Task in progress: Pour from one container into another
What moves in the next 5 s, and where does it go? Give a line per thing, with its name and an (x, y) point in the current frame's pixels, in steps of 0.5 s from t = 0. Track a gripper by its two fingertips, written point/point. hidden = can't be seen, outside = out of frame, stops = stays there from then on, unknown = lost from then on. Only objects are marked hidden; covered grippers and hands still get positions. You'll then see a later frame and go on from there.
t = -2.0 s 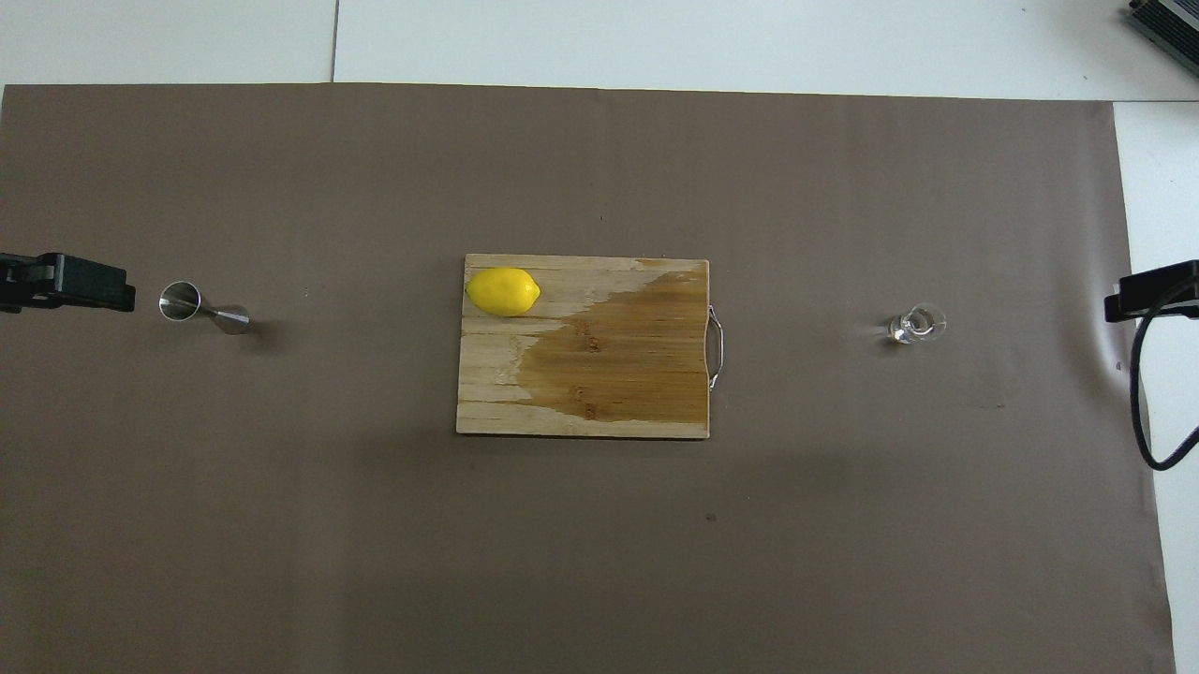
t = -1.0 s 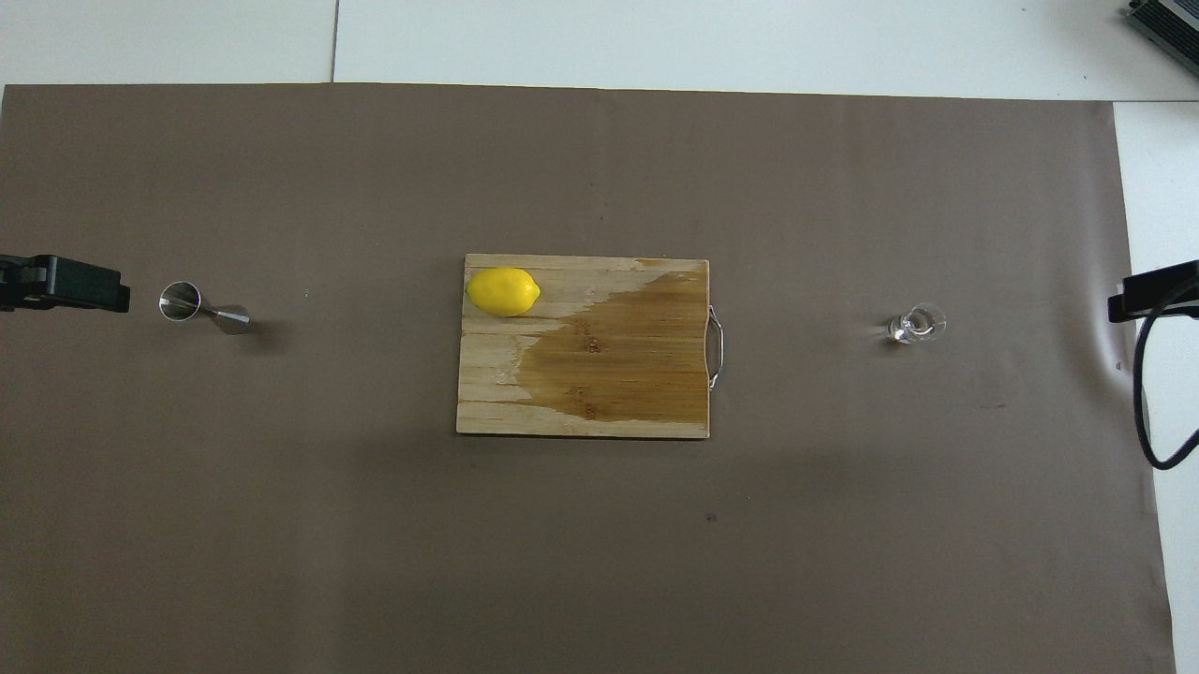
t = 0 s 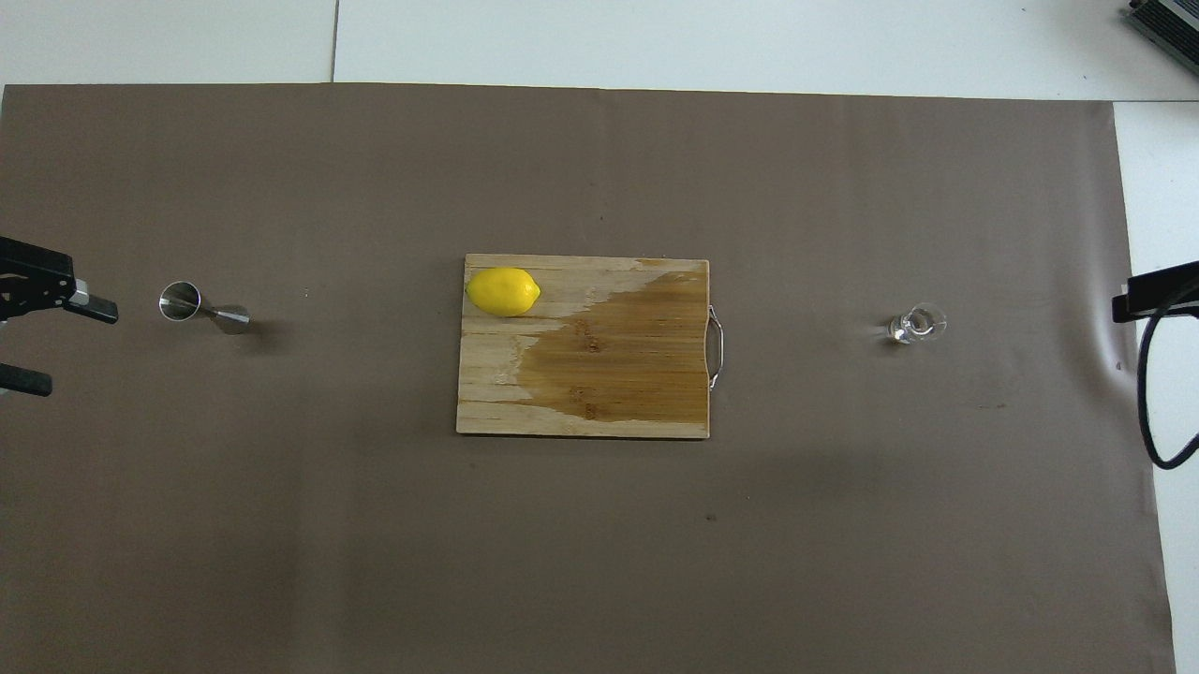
robot's left gripper: (95, 289)/(47, 371) (78, 262)/(45, 356) (114, 247)/(83, 334) (107, 245)/(80, 329) (101, 253)/(78, 334) (117, 257)/(98, 335) (131, 260)/(112, 335) (152, 260)/(139, 331) (162, 262)/(150, 332) (177, 267)/(169, 336) (191, 277)/(181, 345)

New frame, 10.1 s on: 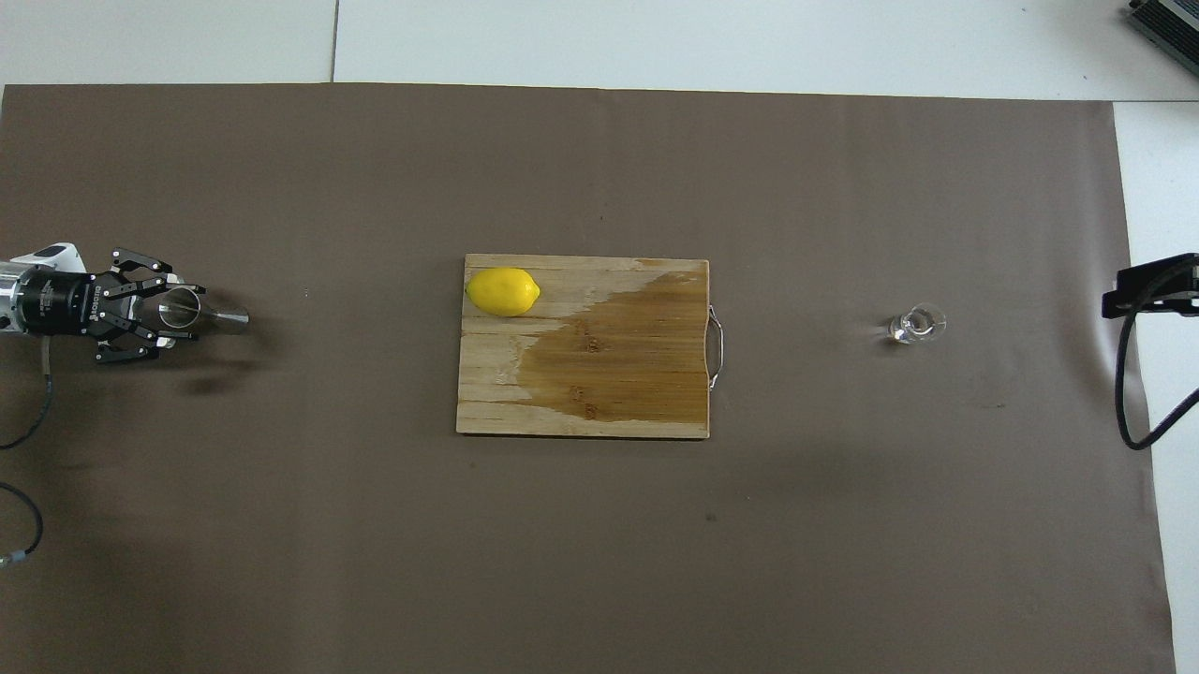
steel jigger: (202, 313) (202, 314) (199, 310) (207, 292) (244, 276) (291, 275) (400, 283) (419, 290) (545, 309) (571, 310) (584, 322)
robot's left gripper: (198, 292)/(191, 334) (198, 294)/(193, 331) (196, 291)/(191, 326) (196, 274)/(190, 311) (256, 252)/(247, 291) (343, 250)/(333, 289) (418, 262)/(408, 302) (504, 291)/(495, 331) (564, 286)/(560, 324) (580, 286)/(578, 324) (593, 301)/(592, 338)

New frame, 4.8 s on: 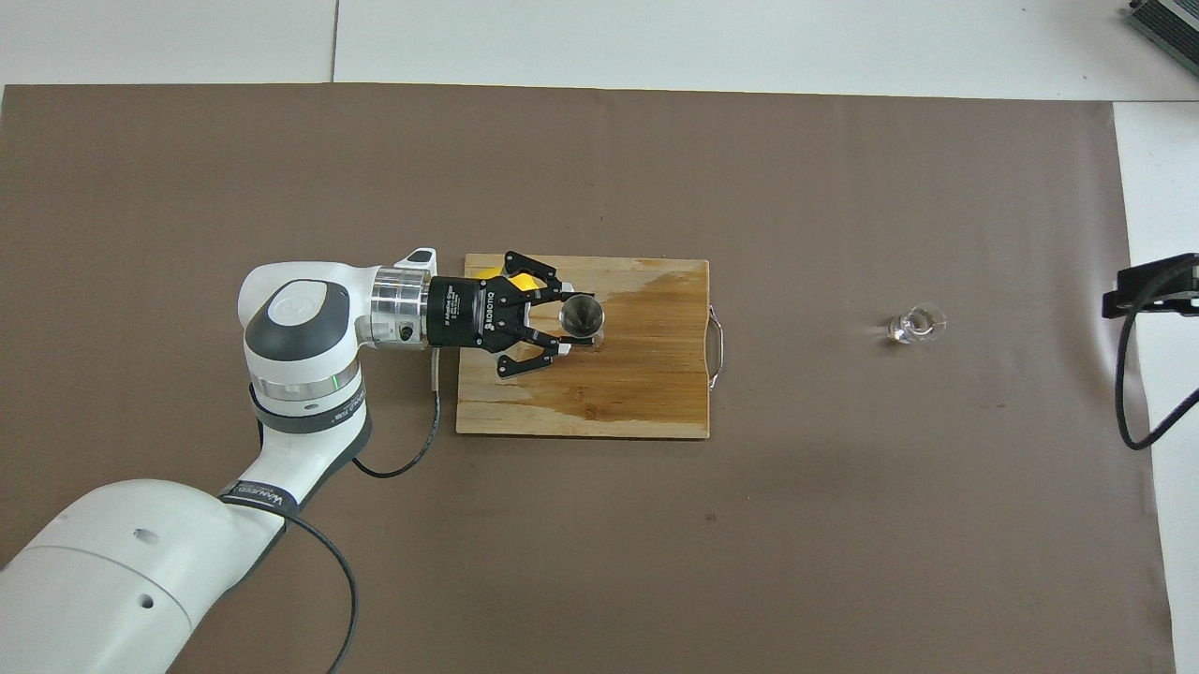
robot's left gripper: (592, 298)/(591, 335) (595, 304)/(593, 341) (594, 307)/(594, 342) (593, 308)/(593, 343) (591, 300)/(590, 354) (586, 290)/(585, 361) (581, 288)/(580, 359) (575, 283)/(571, 356) (476, 223)/(467, 302) (337, 196)/(319, 280) (246, 221)/(198, 288)
robot's right gripper: outside/(1113, 305) outside/(1113, 305) outside/(1113, 305) outside/(1113, 305) outside/(1113, 305) outside/(1113, 305) outside/(1109, 304) outside/(1107, 291) (1119, 266)/(1048, 299) (1097, 259)/(1057, 317) (1046, 278)/(1027, 343)

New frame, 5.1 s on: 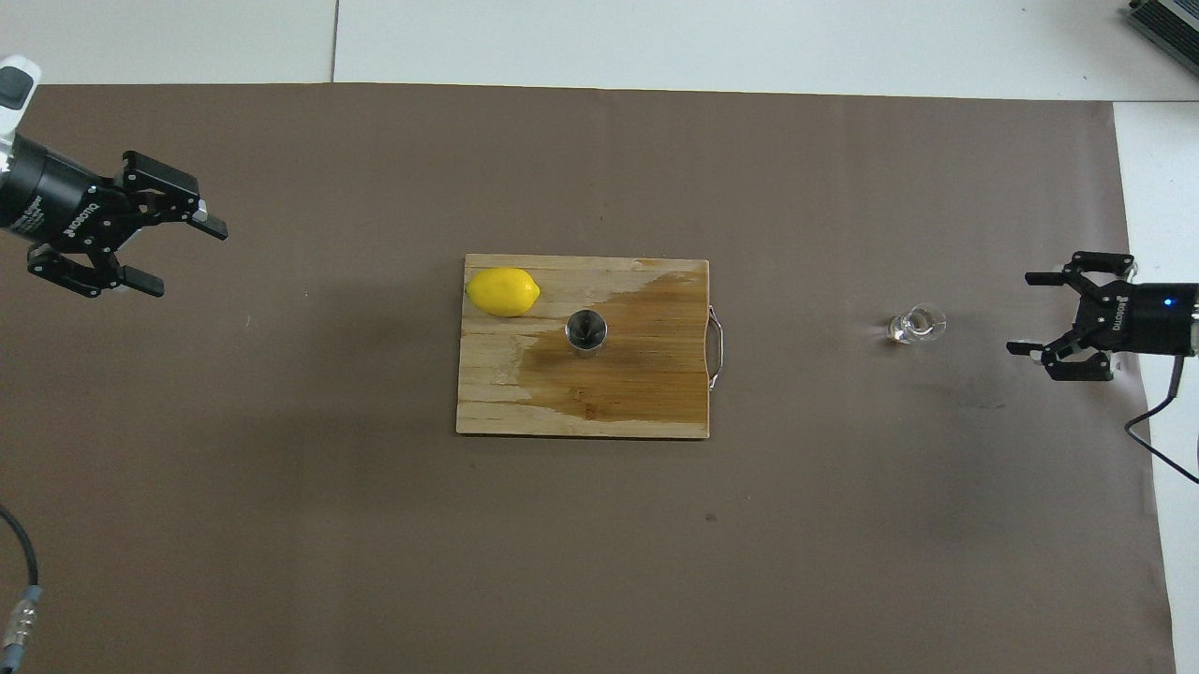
small clear glass: (916, 326) (916, 326) (916, 326) (916, 326) (916, 326) (916, 326) (918, 324) (919, 309) (918, 279) (880, 265) (792, 279)
robot's left gripper: (219, 232)/(161, 285) (171, 238)/(81, 258) (139, 235)/(38, 252) (104, 309)/(1, 321) (149, 334)/(50, 341) (166, 380)/(71, 387) (178, 409)/(86, 416) (151, 355)/(53, 362) (142, 339)/(42, 346) (139, 340)/(40, 347) (144, 354)/(45, 360)
robot's right gripper: (1025, 279)/(1008, 343) (980, 291)/(970, 355) (955, 287)/(945, 348) (935, 295)/(929, 356) (920, 297)/(915, 358) (917, 298)/(912, 352) (913, 303)/(909, 342) (918, 292)/(913, 323) (915, 260)/(910, 295) (874, 239)/(868, 278) (766, 241)/(760, 282)

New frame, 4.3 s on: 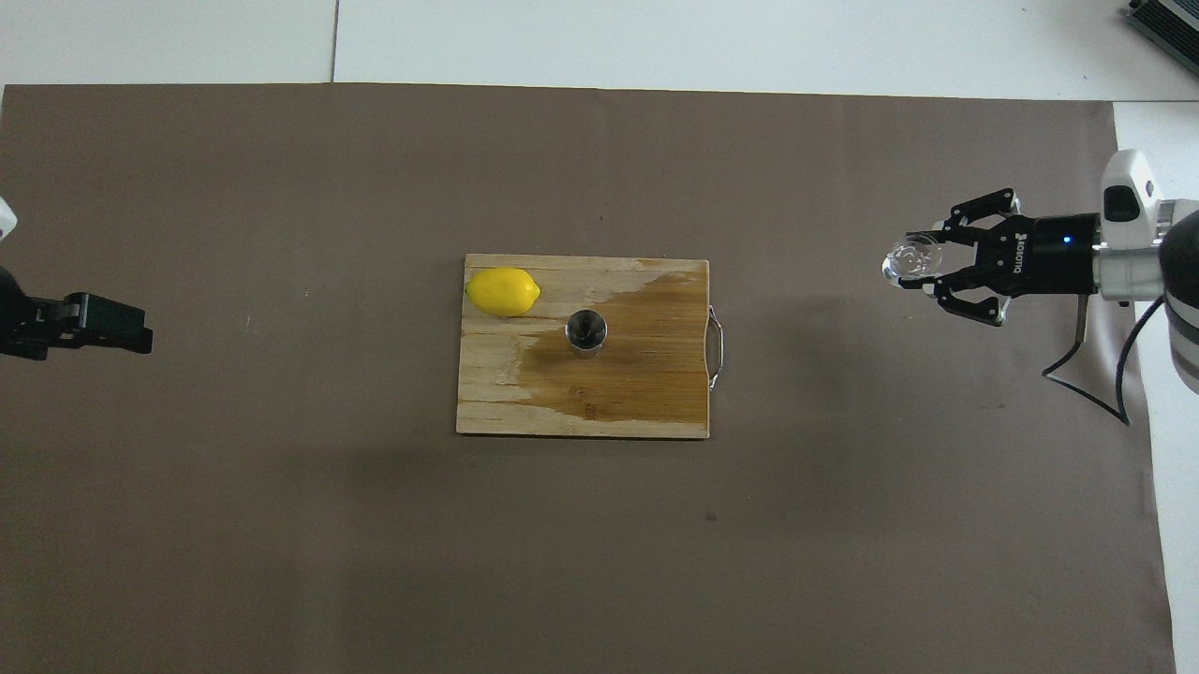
small clear glass: (912, 260) (824, 274) (736, 288) (663, 304) (639, 324) (631, 334) (629, 337) (613, 324) (608, 321) (602, 328) (597, 331)
robot's left gripper: (139, 340)/(40, 347) (141, 341)/(42, 348) (134, 357)/(33, 365) (113, 304)/(7, 312) (103, 284)/outside stops
robot's right gripper: (906, 241)/(900, 279) (810, 242)/(805, 282) (718, 255)/(711, 296) (662, 286)/(658, 328) (645, 306)/(641, 348) (629, 318)/(624, 360) (638, 319)/(633, 360) (622, 302)/(614, 343) (623, 301)/(616, 342) (619, 309)/(612, 348) (620, 319)/(614, 358)

